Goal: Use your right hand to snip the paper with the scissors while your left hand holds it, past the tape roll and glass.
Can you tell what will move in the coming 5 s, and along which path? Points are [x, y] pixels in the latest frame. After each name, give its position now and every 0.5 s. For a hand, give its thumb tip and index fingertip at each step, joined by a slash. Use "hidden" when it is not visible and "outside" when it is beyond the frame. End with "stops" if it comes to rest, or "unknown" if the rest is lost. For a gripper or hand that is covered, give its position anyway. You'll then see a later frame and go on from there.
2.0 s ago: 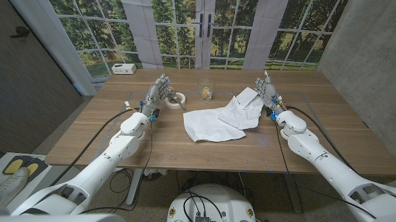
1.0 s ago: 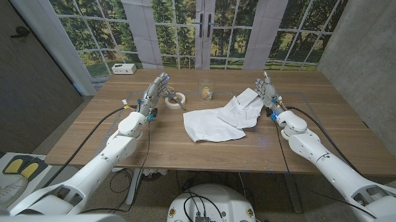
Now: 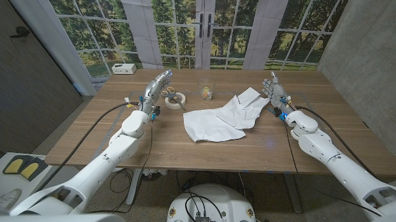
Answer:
left robot hand: [170, 71]/[171, 73] [170, 72]/[169, 71] [172, 75]/[168, 69] [174, 76]/[170, 69] [177, 76]/[171, 69] [178, 78]/[173, 68] [177, 78]/[174, 67] [176, 79]/[174, 68] [176, 80]/[173, 68] [178, 82]/[175, 69] [180, 84]/[177, 71]

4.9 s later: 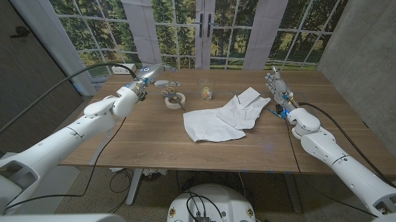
left robot hand: [180, 84]/[177, 71] [181, 85]/[180, 72] [181, 86]/[181, 74] [180, 88]/[181, 75] [178, 90]/[181, 78] [177, 92]/[181, 80] [177, 94]/[181, 82] [177, 97]/[180, 84] stops

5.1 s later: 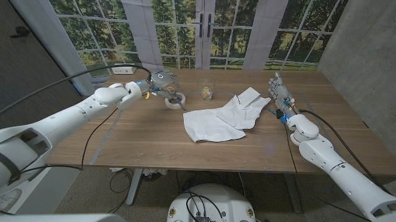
left robot hand: [175, 99]/[179, 87] [175, 100]/[179, 89] [175, 102]/[178, 91] [174, 102]/[178, 93] [174, 102]/[178, 94] [173, 102]/[178, 95] [173, 103]/[178, 97] stops

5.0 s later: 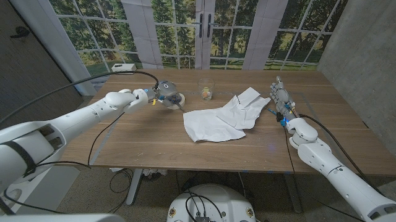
scissors with grey and orange handles: [173, 99] [171, 99] [171, 97] [171, 94] [173, 91] [174, 86] [175, 82] [177, 77] [181, 70] [184, 65] [187, 63]
left robot hand: [172, 105]/[178, 101] [170, 105]/[176, 101] [171, 103]/[175, 98] [172, 102]/[175, 96] [171, 99]/[176, 92] [173, 93]/[177, 87] [174, 90]/[178, 84] [175, 88]/[180, 81] [177, 81]/[181, 74] [179, 76]/[182, 68] [182, 72]/[185, 64]

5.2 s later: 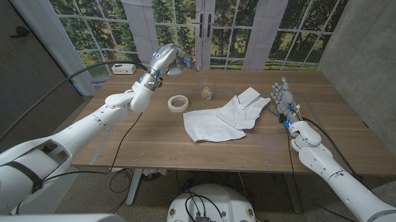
left robot hand: [184, 70]/[186, 62] [186, 67]/[189, 60] [185, 67]/[188, 59] [183, 66]/[186, 58] [182, 64]/[184, 56] stops
right robot hand: [283, 78]/[276, 84] [283, 76]/[275, 83] [283, 75]/[275, 81] [282, 73]/[274, 80] [282, 72]/[273, 79] [282, 72]/[273, 78] [282, 72]/[273, 78] [282, 73]/[273, 78] [281, 73]/[273, 79] [279, 73]/[272, 78] [277, 72]/[270, 77]

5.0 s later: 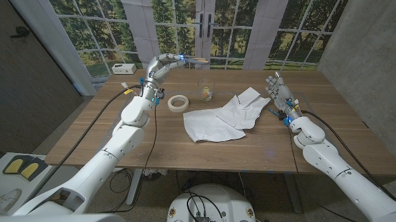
scissors with grey and orange handles: [195, 60] [196, 63] [199, 67] [202, 71] [204, 72] [206, 73] [207, 75] [208, 77] [210, 78] stops
left robot hand: [185, 62]/[183, 57] [186, 64]/[185, 59] [189, 69]/[188, 63] [191, 71]/[191, 66] [194, 72]/[193, 67] [195, 73]/[195, 67] [197, 75]/[196, 69] [198, 77]/[197, 71] [199, 77]/[199, 72] stops
right robot hand: [277, 72]/[270, 77] [275, 70]/[269, 74] [268, 71]/[263, 73] [260, 71]/[256, 75] [255, 72]/[252, 76] [252, 72]/[248, 76] [248, 71]/[244, 73] [243, 70]/[240, 70] [241, 71]/[239, 70] stops

